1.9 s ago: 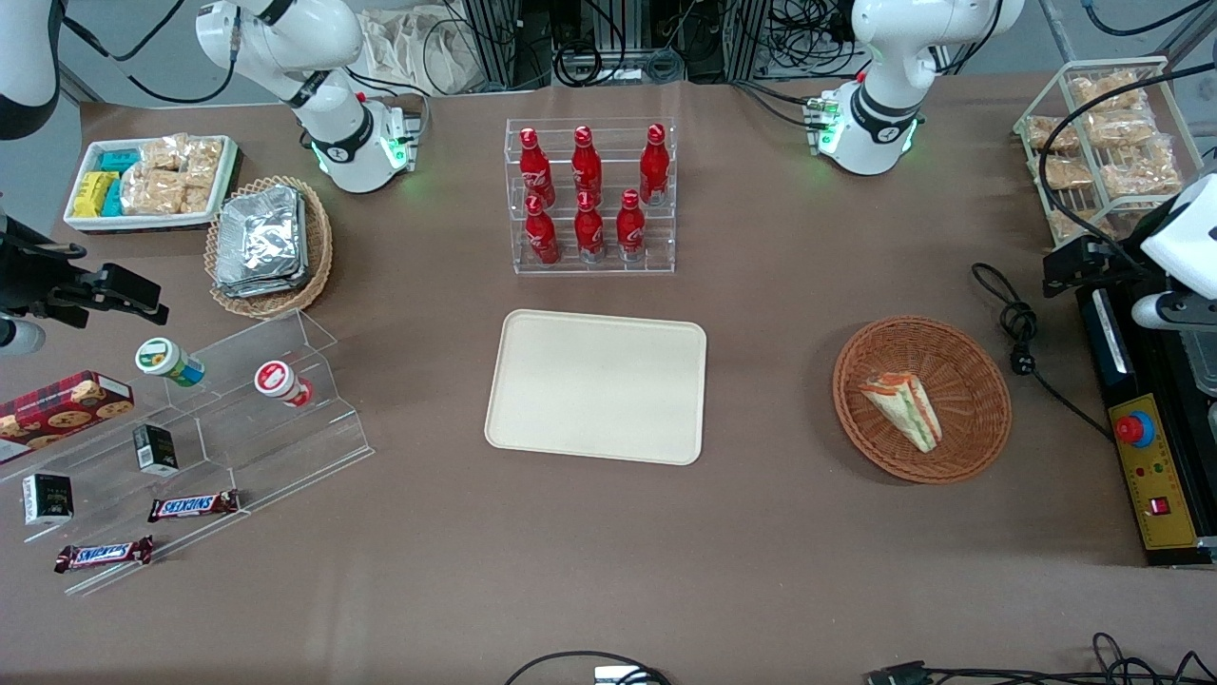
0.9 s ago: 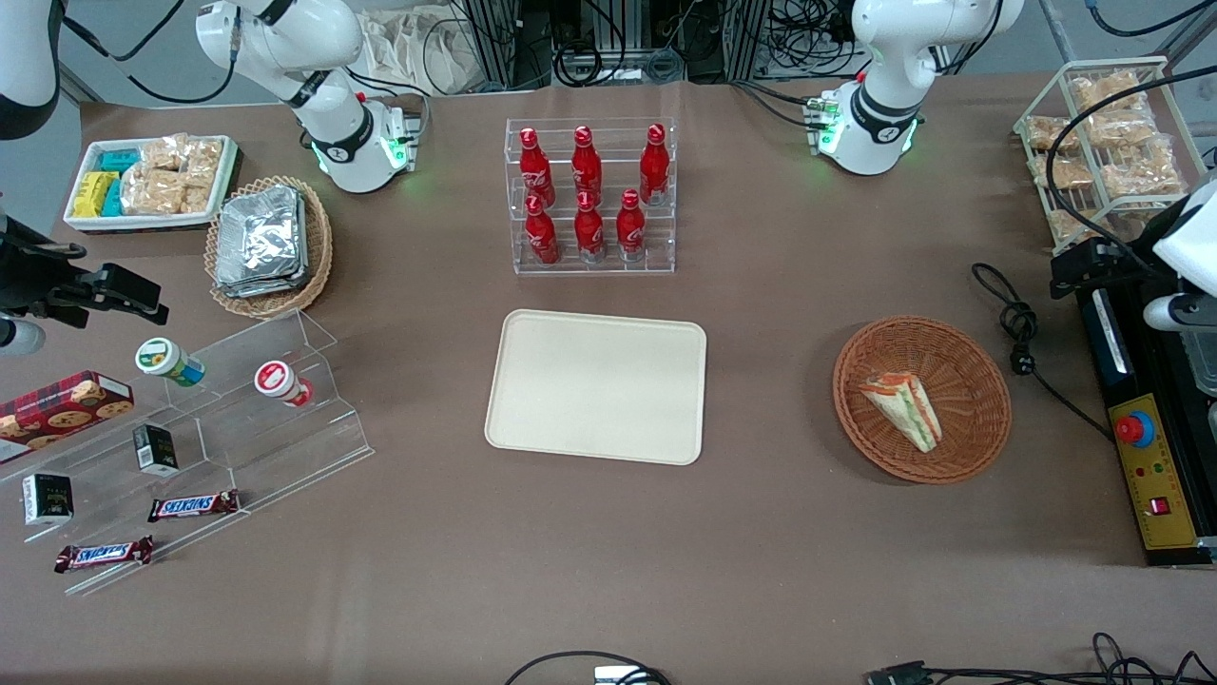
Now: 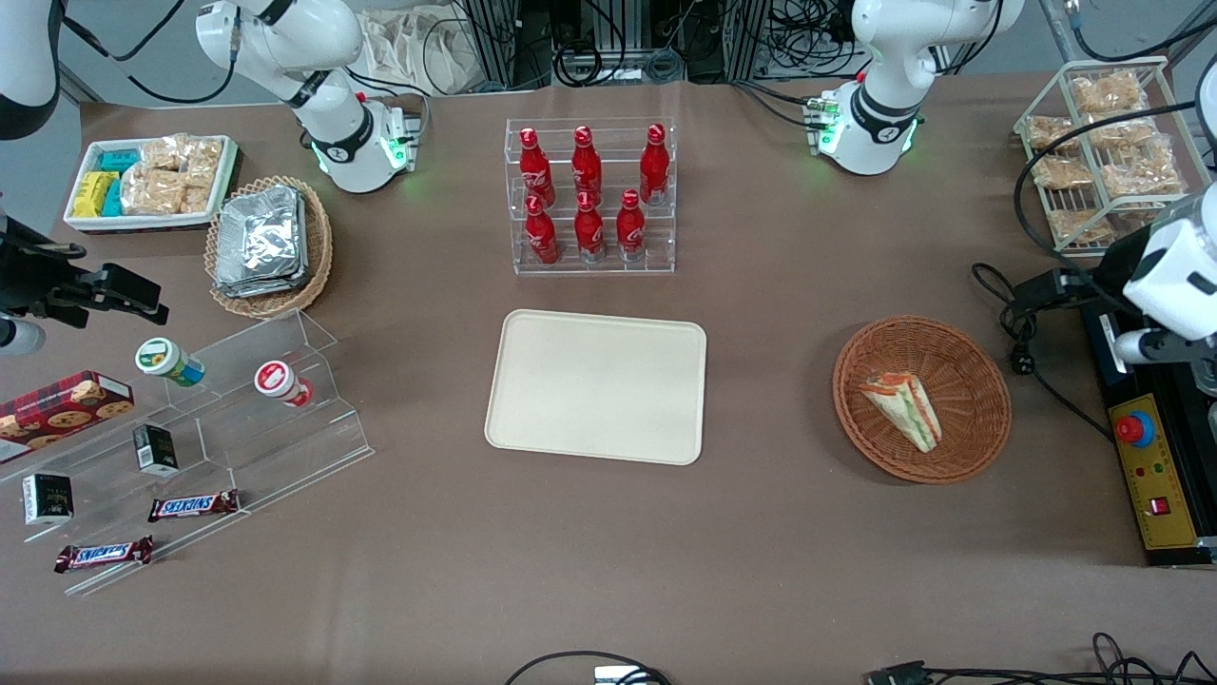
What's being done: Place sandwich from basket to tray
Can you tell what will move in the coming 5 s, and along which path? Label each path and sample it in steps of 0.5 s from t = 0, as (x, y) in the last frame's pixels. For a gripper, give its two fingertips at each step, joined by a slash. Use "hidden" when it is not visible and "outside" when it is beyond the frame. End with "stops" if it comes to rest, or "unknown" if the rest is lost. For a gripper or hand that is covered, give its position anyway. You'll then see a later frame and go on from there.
wrapped triangular sandwich: (905, 407) (905, 407) (905, 407) (905, 407) (905, 407) (905, 407) (904, 408) (900, 410) (895, 412) (829, 403) (760, 393)
gripper: (1018, 310)/(1091, 305) (980, 358)/(1041, 340) (940, 395)/(992, 372) (914, 421)/(959, 392) (900, 421)/(942, 392) (892, 416)/(933, 388) (893, 408)/(915, 393) (903, 410)/(923, 397) (901, 405)/(913, 399) (823, 393)/(839, 389) (753, 381)/(768, 380)

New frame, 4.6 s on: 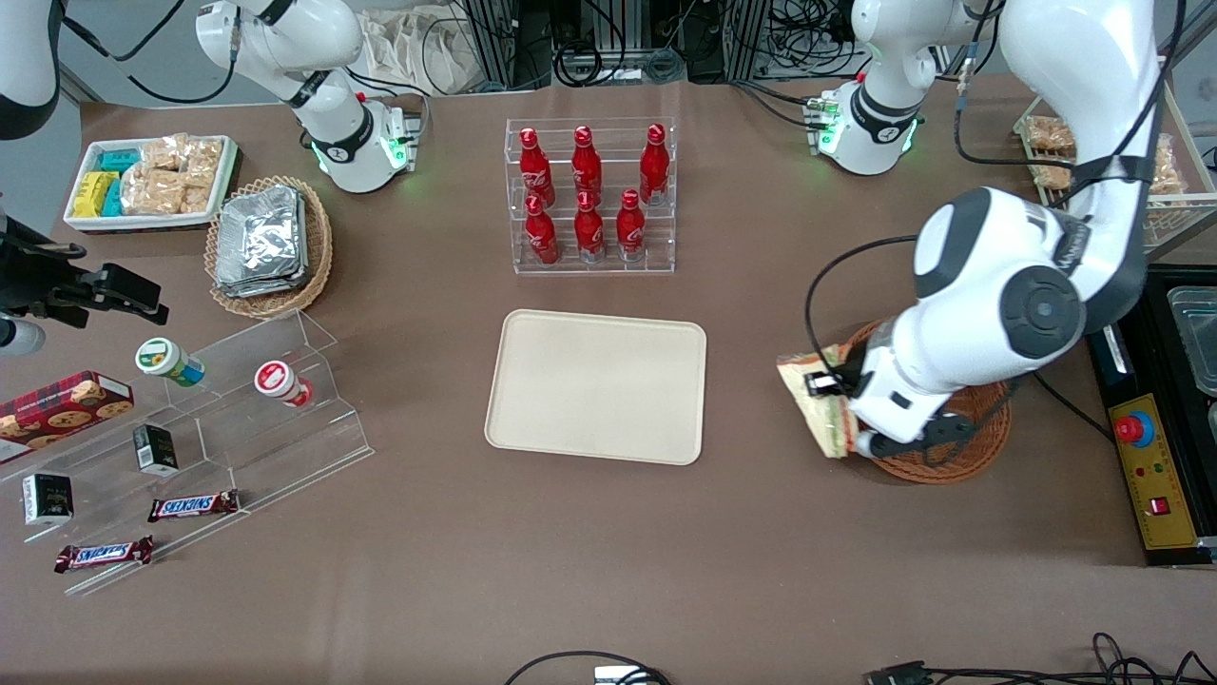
wrapped triangular sandwich: (820, 401) (752, 392) hidden hidden hidden hidden hidden (673, 381) stops
gripper: (813, 390)/(830, 386) (745, 381)/(761, 381) (672, 367)/(686, 368) (680, 374)/(693, 376) (671, 369)/(684, 371) (666, 369)/(690, 373) (663, 385)/(715, 391) (725, 367)/(792, 371) (882, 321)/(961, 330) (929, 312)/(1008, 317) (926, 309)/(1004, 316)

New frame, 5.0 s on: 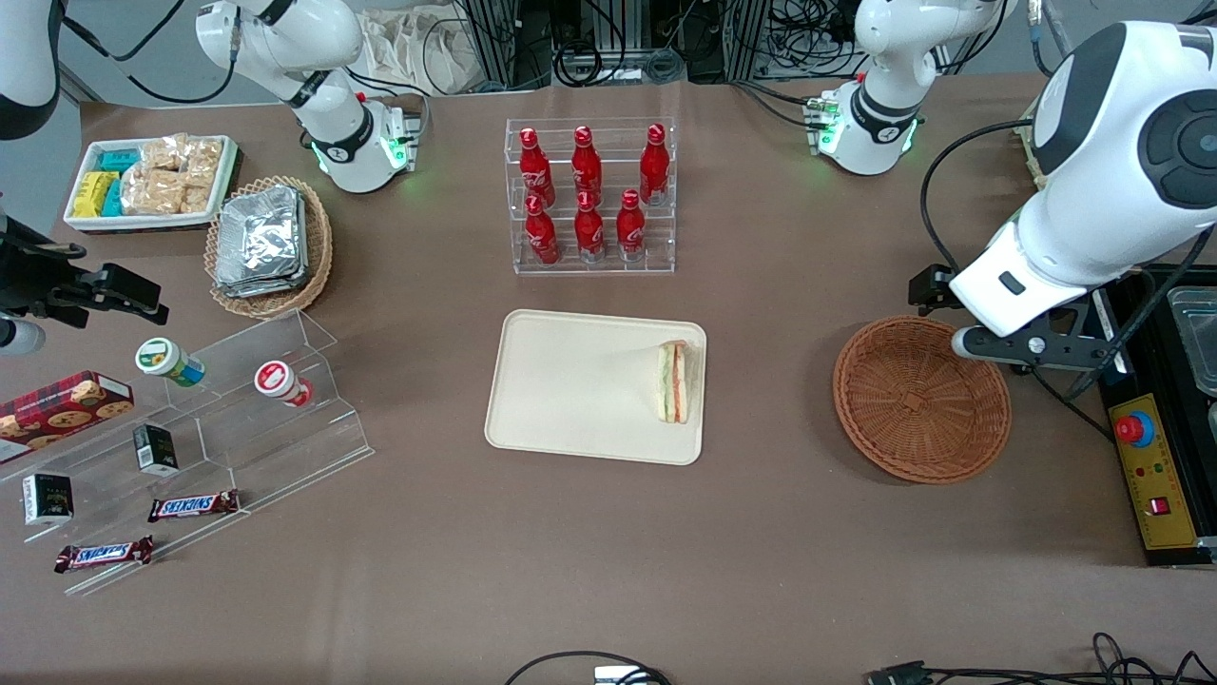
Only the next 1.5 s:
gripper: (926, 309)/(1004, 316) (982, 295)/(1064, 305) (996, 276)/(1075, 288) (1003, 276)/(1083, 287)

